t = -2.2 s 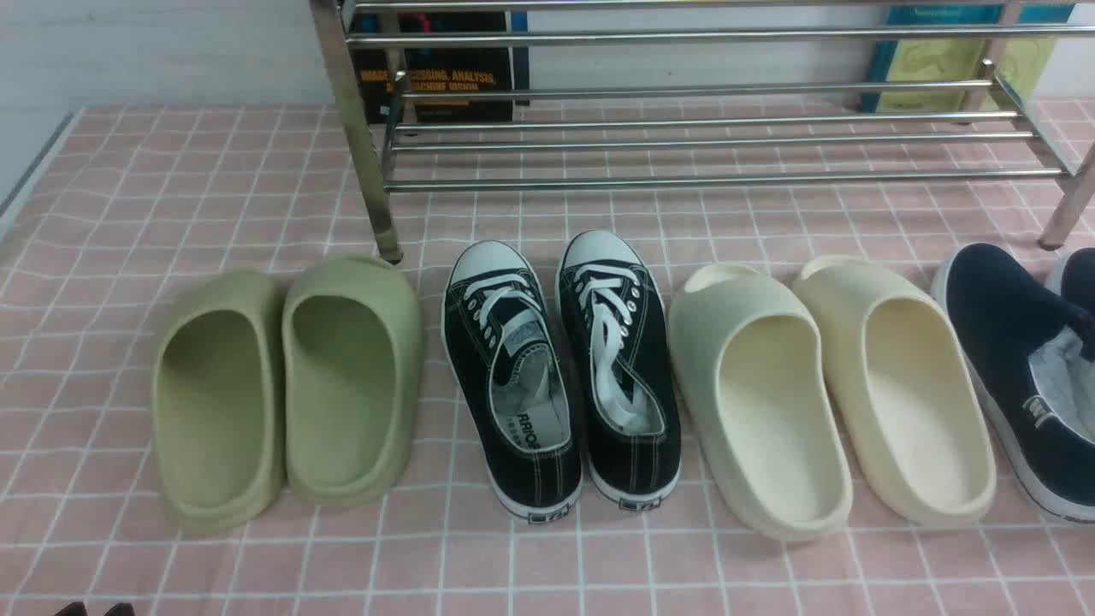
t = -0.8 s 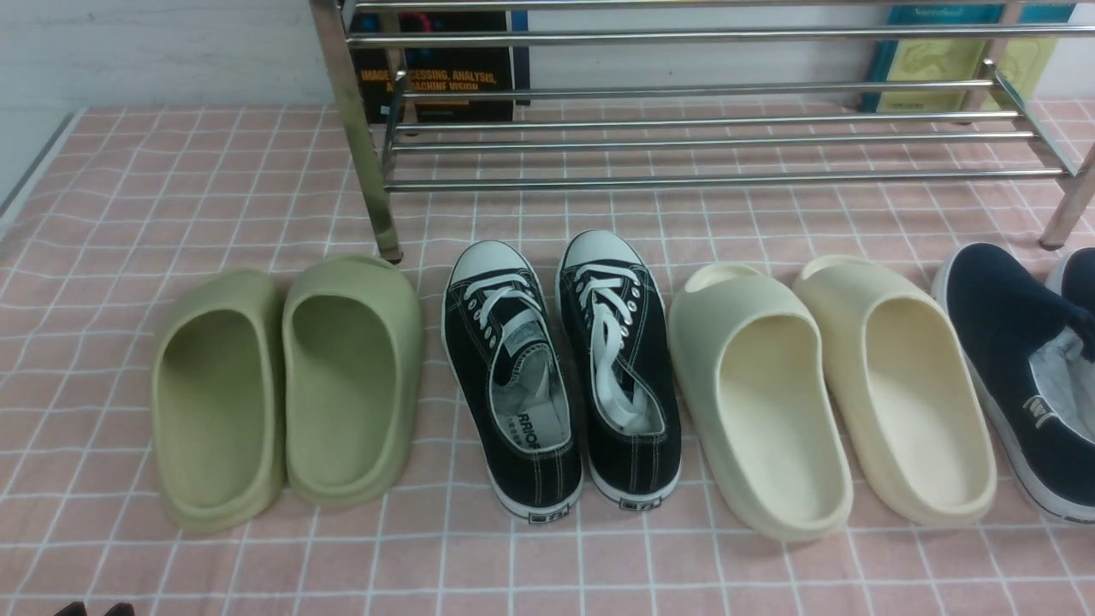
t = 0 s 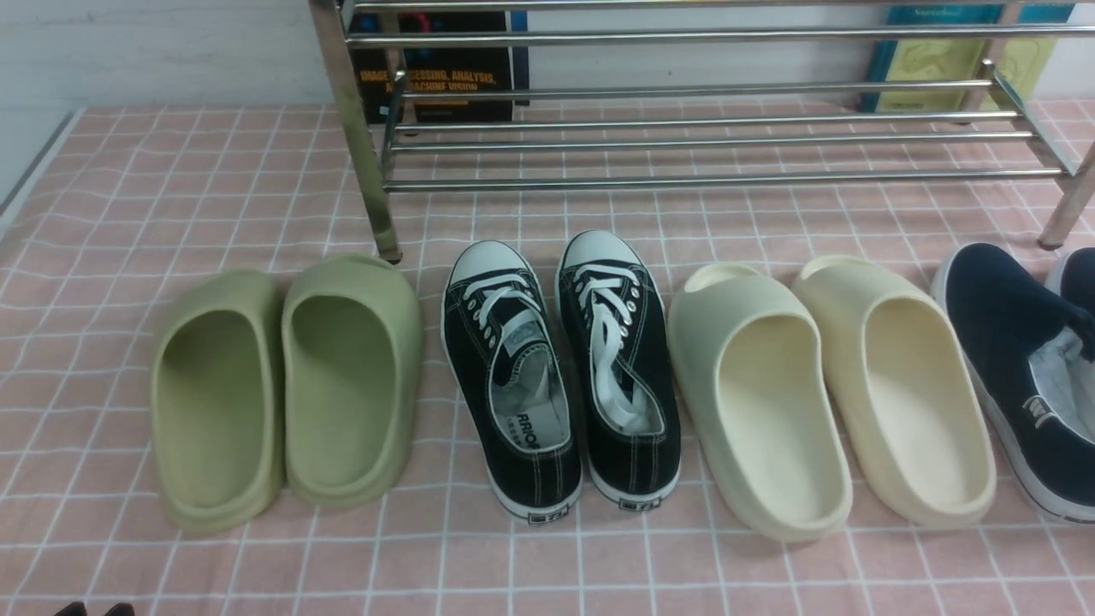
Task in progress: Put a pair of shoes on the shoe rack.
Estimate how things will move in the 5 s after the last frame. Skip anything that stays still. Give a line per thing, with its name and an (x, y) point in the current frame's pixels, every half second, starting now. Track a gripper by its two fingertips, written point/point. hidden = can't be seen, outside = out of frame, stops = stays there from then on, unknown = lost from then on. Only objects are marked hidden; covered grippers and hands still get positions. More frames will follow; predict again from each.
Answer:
navy canvas shoe: (1032, 376) (1032, 376) (1032, 376) (1032, 376) (1032, 376) (1032, 376) (1032, 376) (1036, 369) (1031, 308) (926, 173) (880, 133)
robot's right gripper: outside outside outside outside outside (1073, 367)/outside (1039, 354)/outside (1027, 413)/(1034, 412) (1045, 338)/(1052, 337) (910, 195)/(916, 193) (857, 143)/(862, 141)

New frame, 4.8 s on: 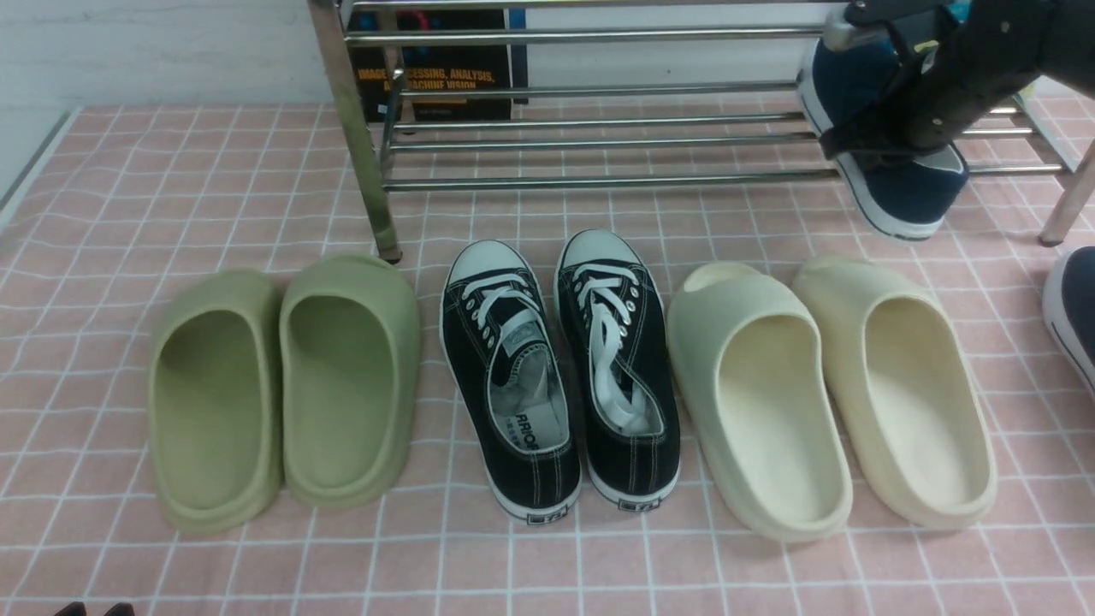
navy canvas shoe: (1080, 320) (1080, 320) (1080, 320) (1080, 320) (1080, 320) (1080, 320) (1068, 288) (1040, 209) (1010, 154) (1002, 142) (997, 127)
robot's right gripper: (868, 154)/(873, 152) (856, 150)/(861, 148) (855, 144)/(862, 141) (862, 116)/(908, 100) outside outside outside (1054, 226)/(1058, 226) (990, 144)/(993, 144) (956, 145)/(959, 144) (975, 143)/(978, 142)

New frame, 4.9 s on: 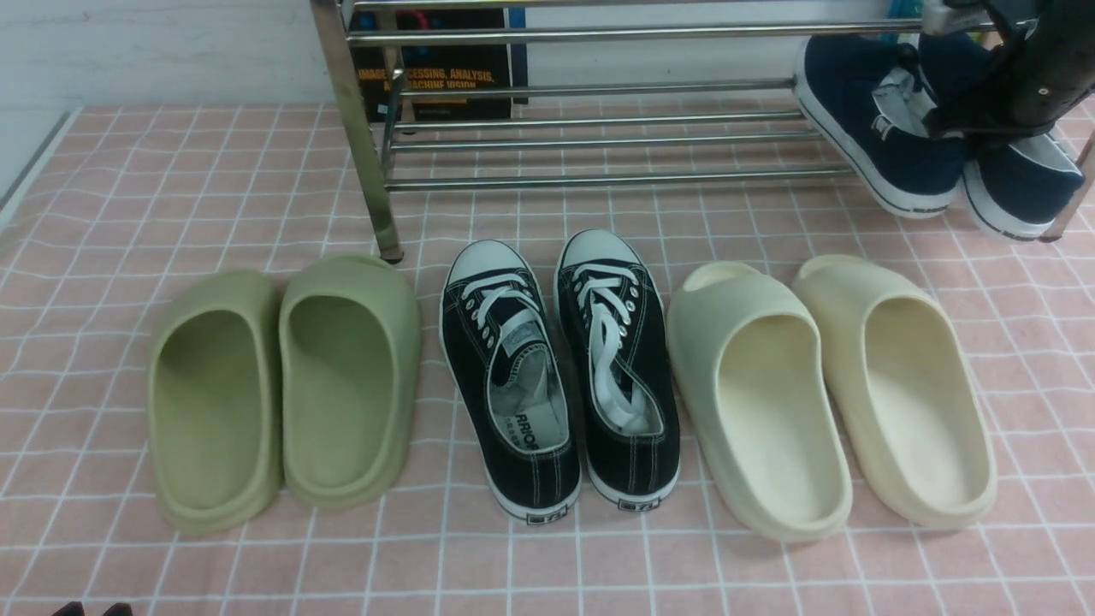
navy canvas shoe: (996, 132) (1001, 110) (987, 118) (994, 112) (994, 111) (994, 111) (978, 111) stops
robot's right gripper: (970, 143)/(973, 142) (989, 119)/(992, 118) (967, 129)/(971, 128) (950, 122)/(1001, 113) (1083, 57)/outside outside (990, 189)/(991, 189) (1064, 130)/(1066, 129) outside outside outside

